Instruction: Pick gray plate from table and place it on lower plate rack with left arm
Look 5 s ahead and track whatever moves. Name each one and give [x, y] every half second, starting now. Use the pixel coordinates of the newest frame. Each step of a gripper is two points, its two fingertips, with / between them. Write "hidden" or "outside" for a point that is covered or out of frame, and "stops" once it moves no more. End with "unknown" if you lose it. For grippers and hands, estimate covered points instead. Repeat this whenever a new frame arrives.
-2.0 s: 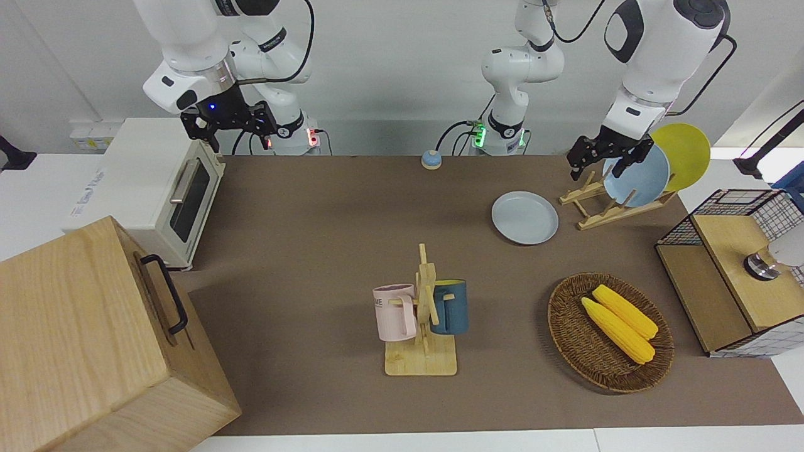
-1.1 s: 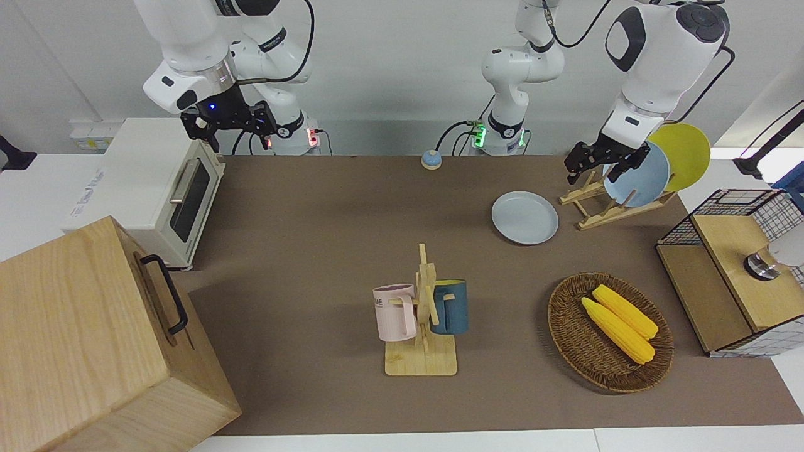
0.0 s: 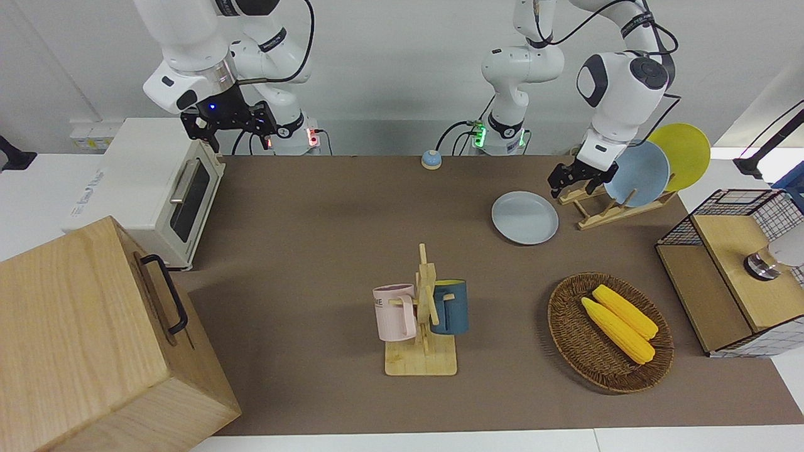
gray plate: [524, 217] [524, 217] [524, 217] [524, 217] [526, 217] [527, 214] [528, 211] [530, 206] [540, 181] [555, 169] [582, 166]
robot's left gripper: [555, 196]/[587, 192] [544, 204]/[572, 200] [544, 207]/[571, 202] [542, 213]/[564, 209] [551, 212]/[554, 212] [552, 212]/[553, 212] [553, 209]/[554, 209] [560, 195]/[561, 195] [572, 170]/[573, 170] [584, 155]/[585, 155] [617, 150]/[618, 150]

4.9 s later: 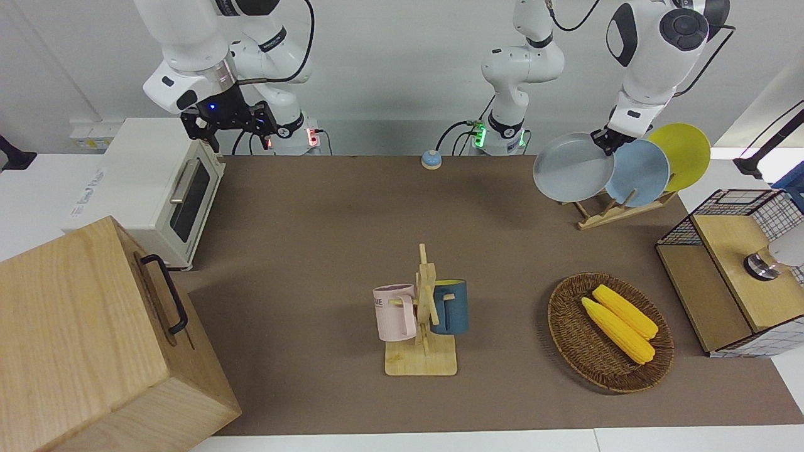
gray plate: [573, 167] [606, 163] [618, 166] [616, 172] [610, 180] [614, 181] [616, 182] stops
robot's left gripper: [608, 152]/[609, 152] [642, 143]/[644, 142] [651, 142]/[652, 141] [645, 147]/[647, 146] [635, 157]/[636, 157] [639, 157]/[640, 157] [643, 154]/[644, 153] stops

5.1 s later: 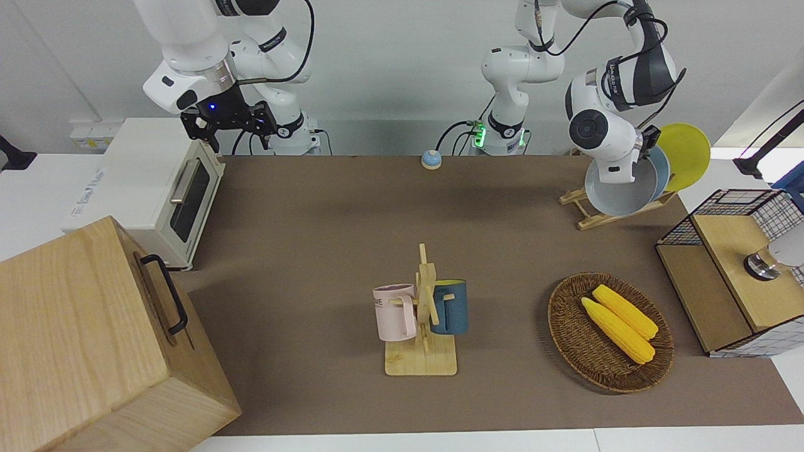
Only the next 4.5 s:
gray plate: [621, 183] [617, 185] [613, 190] [607, 191] [601, 192] stops
robot's left gripper: [646, 154]/[647, 153] [642, 156]/[643, 155] [637, 159]/[638, 158] [630, 162]/[630, 161] [622, 165]/[626, 160] [609, 174]/[632, 149] [597, 172]/[629, 149] [558, 170]/[592, 156] [554, 156]/[593, 155] [560, 156]/[600, 156]

